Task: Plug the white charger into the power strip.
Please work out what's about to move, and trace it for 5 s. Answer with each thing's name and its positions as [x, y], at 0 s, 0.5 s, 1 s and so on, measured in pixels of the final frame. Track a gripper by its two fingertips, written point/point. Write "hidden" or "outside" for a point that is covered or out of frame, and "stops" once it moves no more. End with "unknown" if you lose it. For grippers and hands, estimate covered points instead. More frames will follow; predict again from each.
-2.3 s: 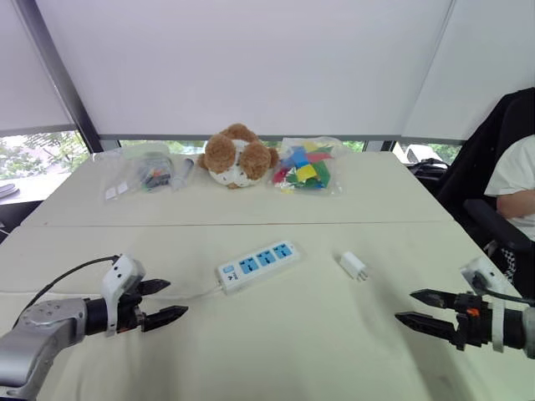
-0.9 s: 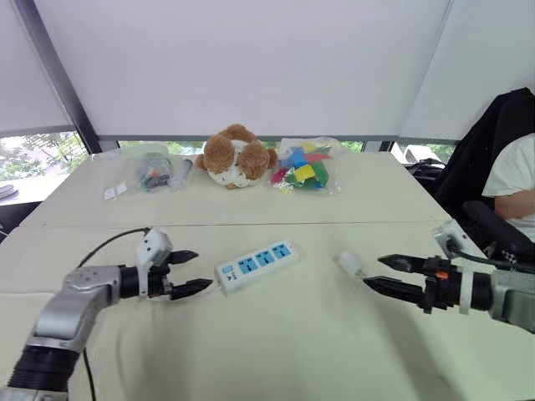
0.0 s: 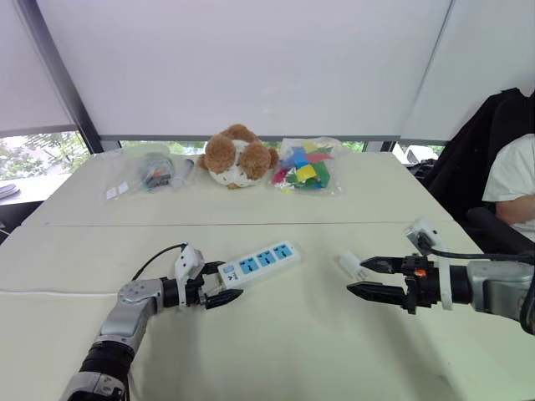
white and blue power strip: [258, 266] [266, 266] [278, 273] [285, 277] [287, 276] [288, 276] [288, 280] [290, 290] [289, 295] stops
white charger: [353, 266] [355, 266] [358, 266] [360, 267] [362, 268] [364, 269] [354, 264] [323, 258] [313, 262] [318, 273] [316, 278]
left gripper: [243, 291]/[227, 262] [246, 286]/[234, 260] [252, 290]/[246, 260] [257, 293]/[253, 263] [260, 293]/[255, 263] [262, 293]/[255, 263] [261, 296]/[256, 266] [261, 304]/[258, 272] [259, 307]/[258, 275] stops
right gripper: [346, 287]/[359, 264] [360, 284]/[374, 262] [361, 262]/[374, 243] [356, 259]/[364, 244] [354, 267]/[361, 254] [355, 270]/[361, 257] [346, 268]/[351, 253] [316, 261]/[323, 247] [306, 265]/[313, 252] [310, 277]/[318, 264] [309, 281]/[316, 268]

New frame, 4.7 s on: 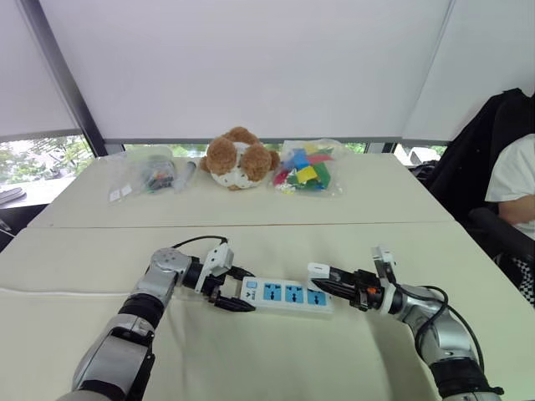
white and blue power strip: [287, 296] [286, 297] [284, 299] [278, 302] [275, 305] [281, 305] [284, 303] [286, 301] [286, 301] [286, 301] [291, 297]
white charger: [318, 277] [315, 279] [312, 283] [306, 287] [303, 289] [310, 290] [314, 290] [318, 290] [318, 287] [317, 287] [321, 282]
left gripper: [256, 308]/[255, 277] [255, 310]/[254, 278] [253, 312]/[252, 280] [247, 316]/[246, 284] [245, 318]/[243, 287] [250, 318]/[250, 286] [253, 316]/[252, 284] [255, 313]/[254, 282] [256, 313]/[255, 282] [254, 314]/[253, 282] [261, 311]/[258, 279]
right gripper: [311, 279]/[318, 267] [308, 283]/[315, 270] [306, 287]/[312, 273] [300, 292]/[307, 277] [297, 295]/[304, 279] [304, 295]/[310, 279] [304, 294]/[308, 274] [305, 292]/[307, 270] [306, 288]/[307, 274] [304, 289]/[305, 275] [326, 282]/[328, 246]

